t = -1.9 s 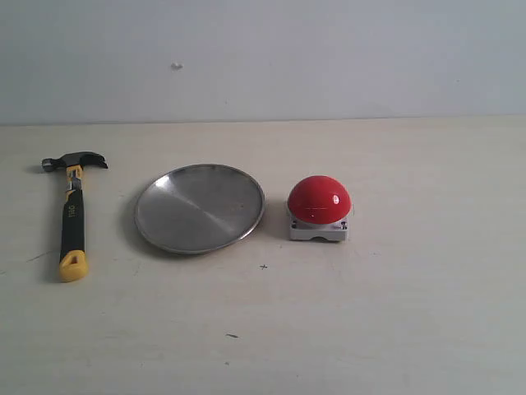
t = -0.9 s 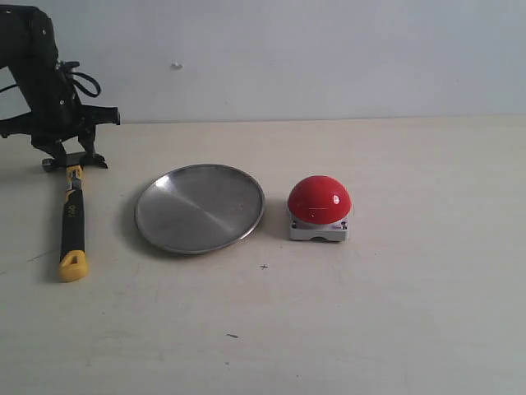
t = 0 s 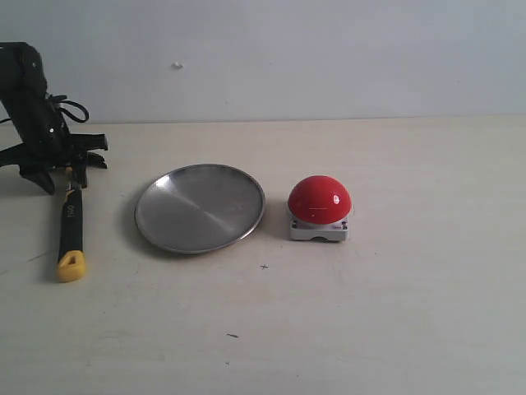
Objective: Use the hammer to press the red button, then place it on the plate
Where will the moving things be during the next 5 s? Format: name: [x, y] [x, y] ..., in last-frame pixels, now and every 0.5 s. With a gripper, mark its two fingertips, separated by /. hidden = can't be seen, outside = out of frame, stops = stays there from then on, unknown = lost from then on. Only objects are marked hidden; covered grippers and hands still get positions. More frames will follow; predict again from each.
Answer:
black and yellow claw hammer: [71, 216] [59, 218] [85, 197] [110, 176] [129, 161] [135, 155] [135, 155] [136, 159] [137, 160] [151, 165] [165, 169]
robot's left gripper: [54, 192]/[87, 185] [63, 187]/[83, 184] [107, 139]/[127, 138] [79, 118]/[104, 115] [130, 96]/[155, 94] [130, 91]/[155, 89] [130, 91]/[155, 89] [130, 94]/[155, 92] [132, 95]/[156, 92] [157, 103]/[182, 102] [157, 103]/[183, 102]
robot's right gripper: outside outside outside outside outside [510, 72]/[511, 72] [246, 197]/[264, 195] [132, 190]/[175, 172] [128, 199]/[169, 184] [125, 201]/[165, 187] [138, 200]/[155, 194]

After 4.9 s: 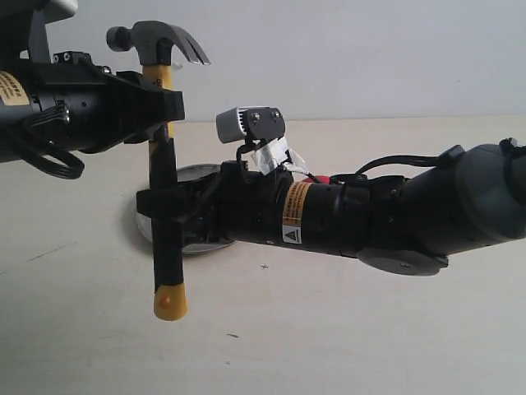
black and yellow claw hammer: [162, 169] [177, 172] [251, 130] [370, 186] [422, 238] [411, 225] [406, 219] [399, 234] [400, 169] [300, 144] [232, 164]
robot's left gripper: [157, 103]/[182, 102] [126, 76]/[175, 73] outside outside [21, 264]/[21, 264] [27, 302]/[28, 302] stops
robot's right gripper: [138, 200]/[155, 194] [154, 188]/[172, 188] [222, 140]/[243, 136] [350, 140]/[376, 133] [389, 243]/[412, 233] [367, 227]/[389, 223] [373, 235]/[395, 233] [369, 189]/[391, 187] [378, 170]/[401, 171] [264, 85]/[280, 98] [191, 161]/[204, 171]

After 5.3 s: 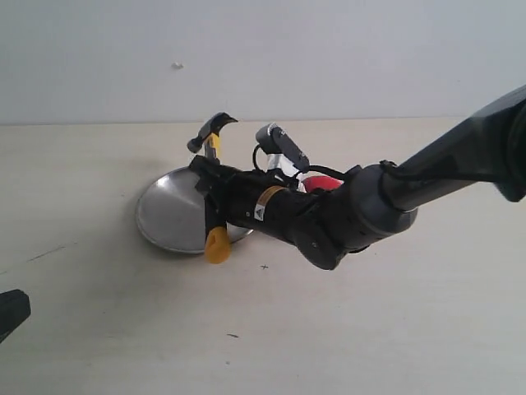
black and yellow claw hammer: [214, 188] [198, 198] [203, 215] stops
robot's right gripper: [198, 182]/[210, 192] [183, 195]/[198, 203] [186, 208]/[207, 217] [202, 185]/[225, 192] [251, 138]/[251, 138] [430, 234]/[430, 234] [523, 178]/[524, 177] outside outside outside outside

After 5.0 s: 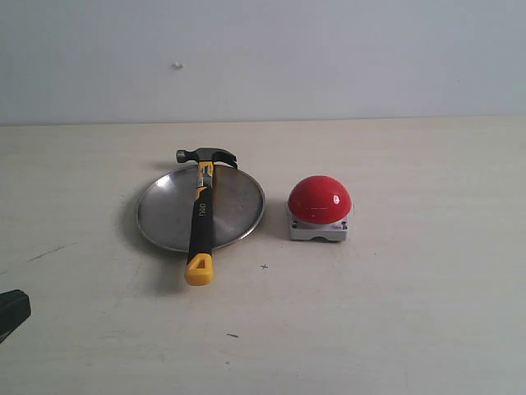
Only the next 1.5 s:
robot's left gripper: [27, 303]/[28, 303] outside outside outside

